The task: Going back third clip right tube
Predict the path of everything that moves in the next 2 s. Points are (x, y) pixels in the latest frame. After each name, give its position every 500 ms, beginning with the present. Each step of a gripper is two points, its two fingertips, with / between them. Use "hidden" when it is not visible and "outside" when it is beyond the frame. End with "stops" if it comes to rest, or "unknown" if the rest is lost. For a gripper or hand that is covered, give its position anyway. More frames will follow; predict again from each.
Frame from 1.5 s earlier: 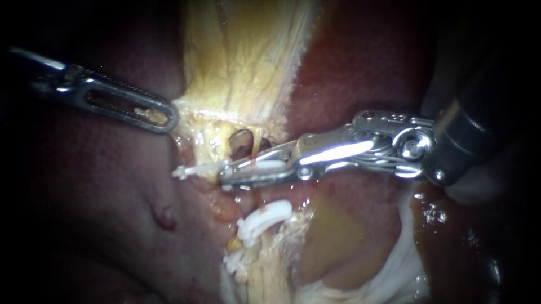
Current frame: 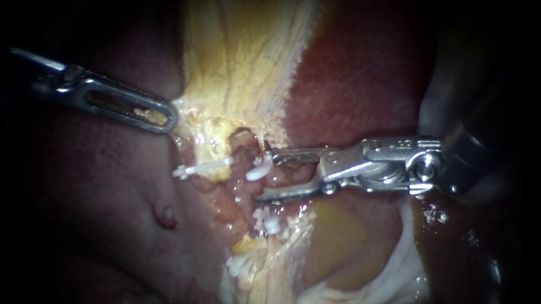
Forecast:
white surgical clip: (260, 167) (259, 166) (261, 165) (272, 165) (281, 165)
white surgical clip: (267, 222) (267, 222) (268, 221) (274, 220) (280, 220)
white surgical clip: (202, 170) (202, 170) (206, 171) (224, 175) (238, 178)
yellow gallbladder with tubes: (243, 72) (243, 72) (245, 72) (253, 73) (260, 74)
left gripper: (175, 117)/(172, 123) (175, 117)/(172, 123) (179, 118)/(176, 124) (202, 123)/(198, 130) (220, 127)/(216, 134)
right gripper: (265, 155)/(254, 200) (293, 151)/(287, 201) (318, 147)/(316, 200) (331, 143)/(331, 197) (341, 140)/(342, 195)

